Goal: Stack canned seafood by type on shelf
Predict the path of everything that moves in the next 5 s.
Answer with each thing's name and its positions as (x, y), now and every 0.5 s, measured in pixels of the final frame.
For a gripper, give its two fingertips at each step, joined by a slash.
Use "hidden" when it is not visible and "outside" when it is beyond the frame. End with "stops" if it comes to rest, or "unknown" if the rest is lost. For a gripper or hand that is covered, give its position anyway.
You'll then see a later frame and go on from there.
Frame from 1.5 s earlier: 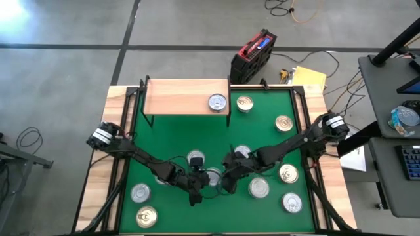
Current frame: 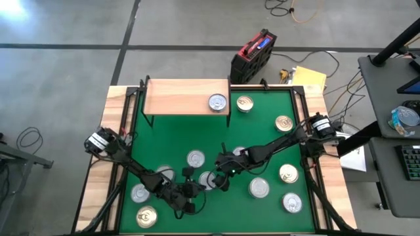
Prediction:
silver can with teal label: (207, 181) (208, 180) (209, 179) (210, 180) (211, 182) (211, 182) (211, 183) (211, 183) (210, 182) (211, 179) (218, 175)
robot's right gripper: (213, 181)/(217, 171) (212, 179)/(215, 171) (213, 177)/(217, 168) (214, 179)/(218, 170) (213, 183)/(216, 174) (212, 184)/(215, 175) (212, 183)/(215, 174) (213, 182)/(217, 171) (209, 188)/(212, 179) (212, 185)/(213, 181) (220, 179)/(219, 173)

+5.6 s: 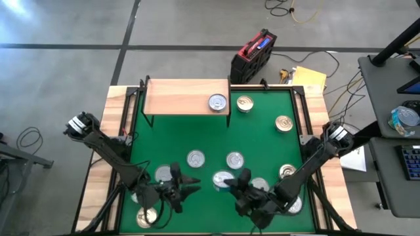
silver can with teal label: (223, 180) (222, 177) (222, 177) (221, 172) (212, 147) (191, 124) (177, 109) (175, 104) stops
robot's left gripper: (201, 182)/(201, 188) (211, 177)/(211, 189) (217, 175)/(216, 185) (218, 171)/(217, 176) (208, 150)/(210, 154) (182, 119)/(183, 123) (178, 112)/(178, 116) (175, 106)/(175, 110) (176, 105)/(177, 113) (175, 103)/(177, 111) (183, 105)/(185, 115)
robot's right gripper: (225, 185)/(224, 180) (223, 182)/(223, 178) (223, 183)/(223, 178) (222, 176)/(221, 172) (224, 172)/(225, 158) (231, 162)/(233, 148) (229, 153)/(231, 138) stops

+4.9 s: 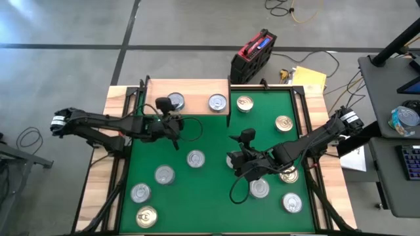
robot's left gripper: (179, 104)/(182, 113) (181, 100)/(181, 100) (178, 102)/(178, 102) (177, 104)/(177, 104) (173, 104)/(173, 104) (177, 101)/(177, 101) (177, 103)/(177, 103) (174, 102)/(174, 102) (176, 104)/(176, 104) (167, 108)/(167, 108) (173, 105)/(173, 105)

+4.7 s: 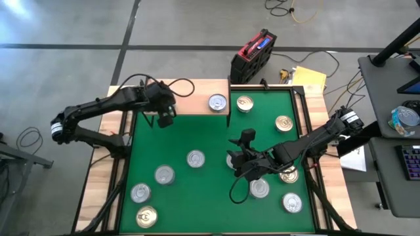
robot's left gripper: (170, 104)/(170, 104) (173, 105)/(173, 105) (169, 108)/(169, 108) (163, 105)/(163, 105) (168, 103)/(168, 103) (168, 104)/(168, 104) (157, 110)/(157, 110) (156, 108)/(156, 108) (155, 107)/(155, 107) (160, 109)/(160, 109) (158, 110)/(158, 110)

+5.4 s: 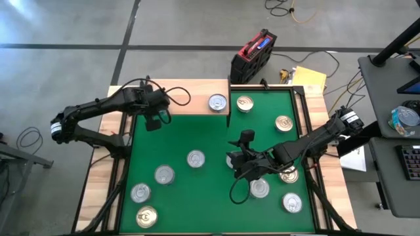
robot's left gripper: (155, 108)/(155, 108) (162, 104)/(162, 104) (165, 108)/(165, 108) (163, 109)/(163, 109) (161, 111)/(161, 111) (162, 118)/(162, 118) (152, 128)/(152, 128) (153, 120)/(153, 120) (155, 116)/(155, 116) (152, 114)/(152, 114) (160, 97)/(160, 97)
robot's right gripper: (227, 152)/(228, 142) (227, 152)/(228, 142) (227, 152)/(228, 143) (227, 152)/(228, 143) (227, 152)/(228, 142) (212, 155)/(213, 145) (212, 154)/(213, 145) (216, 154)/(217, 144) stops

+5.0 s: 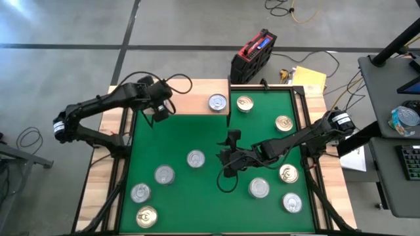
robot's left gripper: (160, 97)/(160, 97) (164, 103)/(164, 103) (166, 100)/(166, 100) (164, 100)/(164, 100) (163, 101)/(163, 101) (165, 104)/(165, 104) (165, 106)/(165, 106) (163, 106)/(163, 106) (162, 106)/(162, 106) (161, 112)/(161, 112) (156, 118)/(156, 118)

